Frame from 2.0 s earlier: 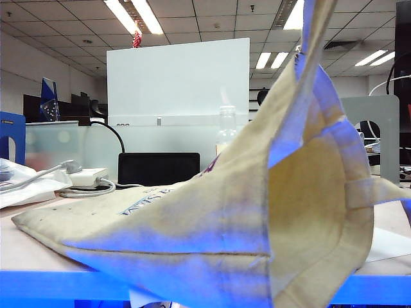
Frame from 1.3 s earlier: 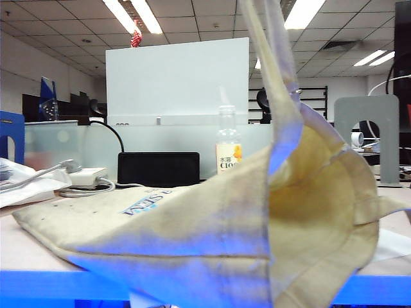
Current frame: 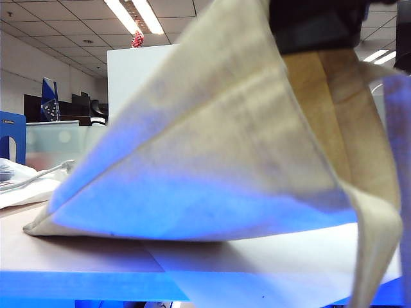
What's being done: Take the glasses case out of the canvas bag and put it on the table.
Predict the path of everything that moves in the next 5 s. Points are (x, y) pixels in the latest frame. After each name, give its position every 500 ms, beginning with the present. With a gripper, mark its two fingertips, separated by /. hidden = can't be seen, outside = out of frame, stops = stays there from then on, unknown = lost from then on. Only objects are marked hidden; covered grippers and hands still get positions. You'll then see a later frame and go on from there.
beige canvas bag: (234, 144) (273, 151) (271, 144) (268, 137) (264, 130) (262, 128) (254, 129) (213, 128) (182, 128) (155, 130) (152, 131)
white paper sheets: (279, 258) (305, 262) (309, 262) (312, 262) (315, 262) (316, 260) (314, 258) (294, 260) (272, 260) (252, 260) (238, 258)
robot's right gripper: (248, 27)/(257, 50) (324, 2)/(327, 32) outside outside outside (289, 103)/(290, 104) (308, 118)/(309, 119) (277, 134)/(278, 136) (179, 167)/(186, 168) (234, 158)/(240, 159) (126, 107)/(131, 109)

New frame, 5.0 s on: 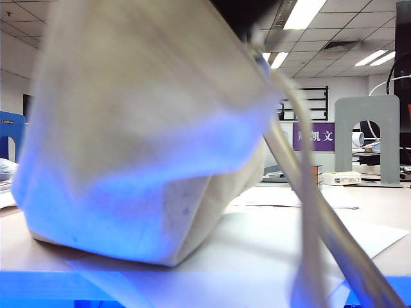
beige canvas bag: (148, 132) (249, 125) (304, 113) (284, 130) (287, 58) (278, 35) (263, 42) (245, 62) (247, 54) (263, 22) hidden
white paper sheets: (238, 258) (260, 254) (260, 253) (224, 249) (238, 263) stops
robot's left gripper: outside outside outside outside outside outside (115, 25)/(119, 22) outside outside outside outside
robot's right gripper: (125, 95)/(130, 97) (231, 189)/(246, 186) (283, 182)/(319, 162) (265, 226)/(292, 213) (256, 33)/(284, 57) outside/(312, 6) outside outside/(279, 12) outside/(276, 27) outside outside

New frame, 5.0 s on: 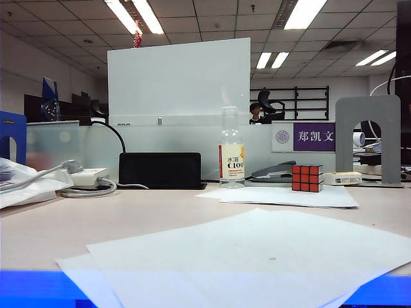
beige canvas bag: hidden hidden hidden (161, 51) (55, 161) (67, 171) (90, 189) (109, 199) (114, 202) (111, 203) (108, 203)
blue cartoon glasses case: hidden hidden hidden hidden hidden (285, 41) (329, 143) (320, 184) (312, 204) (307, 204) (304, 205)
white paper sheets: (238, 263) (238, 263) (238, 263) (233, 262) (212, 259) stops
robot's left gripper: outside outside outside outside (59, 5)/(67, 3) outside outside stops
robot's right gripper: outside outside outside outside outside (298, 28)/(327, 33) (318, 140)/(348, 144) (308, 185)/(337, 188) (298, 41)/(313, 50) outside outside

